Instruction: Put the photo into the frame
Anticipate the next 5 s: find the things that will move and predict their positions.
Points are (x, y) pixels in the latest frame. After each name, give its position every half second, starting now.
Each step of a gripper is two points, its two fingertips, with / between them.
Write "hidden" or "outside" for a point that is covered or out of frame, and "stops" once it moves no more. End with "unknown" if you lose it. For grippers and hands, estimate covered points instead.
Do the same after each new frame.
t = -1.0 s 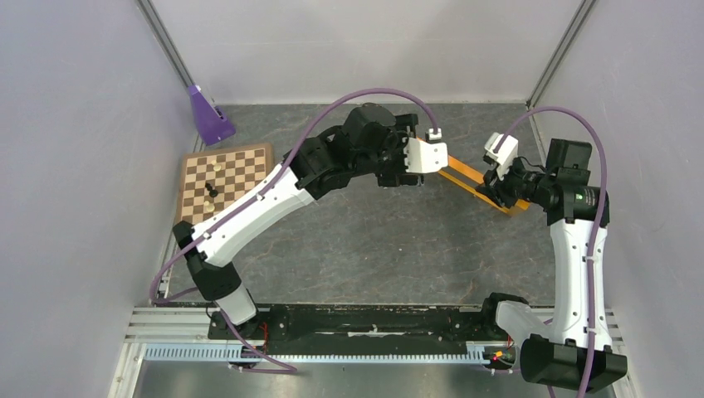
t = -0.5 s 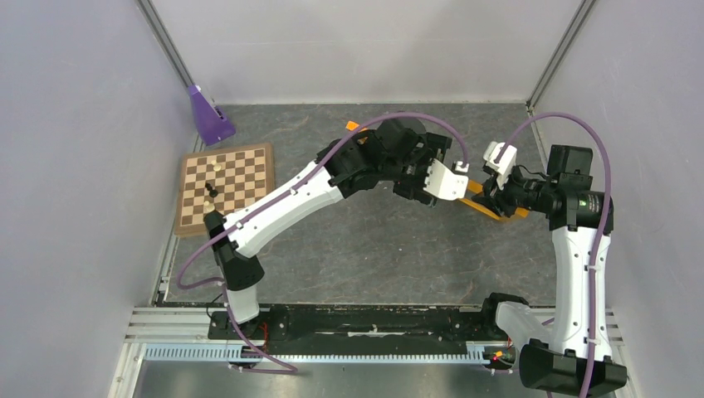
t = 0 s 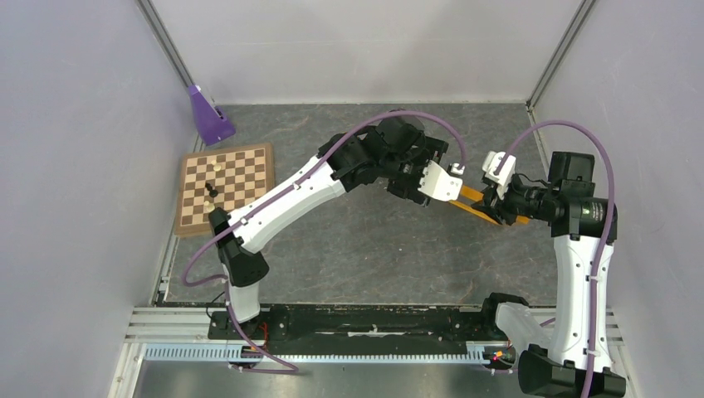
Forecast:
orange picture frame with photo: (429, 176) (427, 179) (425, 180) (419, 181) (408, 179) (399, 172) (393, 167) (383, 172) (379, 188) (377, 191) (373, 188)
robot's left gripper: (429, 152)/(419, 185) (428, 172)/(422, 190) (427, 176)/(424, 184) (423, 178)/(421, 185) (410, 167)/(410, 175) (402, 160)/(404, 168) (392, 149)/(396, 156) (373, 141)/(379, 146) (374, 161)/(380, 163) (366, 160)/(373, 160) (354, 156)/(360, 155)
robot's right gripper: (471, 203)/(475, 195) (471, 203)/(474, 195) (471, 203)/(475, 194) (468, 196)/(488, 168) (485, 154)/(520, 135) (489, 139)/(524, 126) (486, 146)/(520, 134) (483, 150)/(516, 139) (476, 159)/(507, 151) (474, 166)/(504, 158) (472, 172)/(502, 164)

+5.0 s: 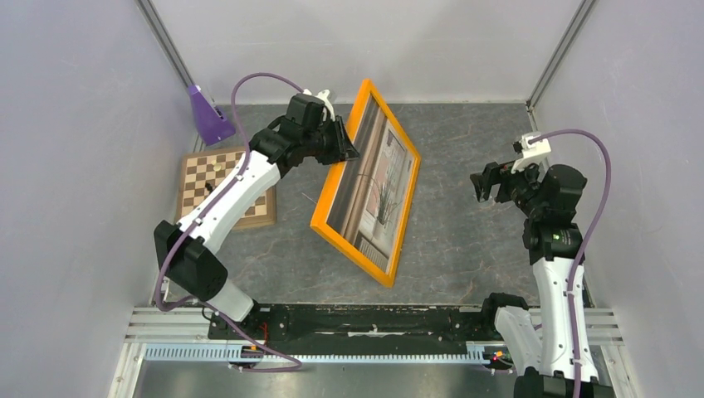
orange picture frame with photo: (373, 188) (386, 197) (399, 202) (401, 204) stops
robot's left gripper: (352, 156)/(358, 155) (351, 171)/(355, 170) (358, 190)/(362, 187) (360, 196)/(364, 192) (354, 199)/(363, 192) (341, 198)/(356, 186) (322, 204)/(342, 195) (298, 173)/(325, 173) (269, 157)/(300, 161) (262, 164)/(293, 167) (261, 164)/(293, 168)
robot's right gripper: (472, 174)/(501, 165) (461, 192)/(487, 183) (456, 197)/(481, 187) (456, 198)/(481, 188) (456, 198)/(480, 188) (456, 199)/(480, 189) (458, 206)/(483, 199) (464, 201)/(494, 195) (475, 196)/(509, 189) (481, 198)/(517, 189) (483, 198)/(518, 189)

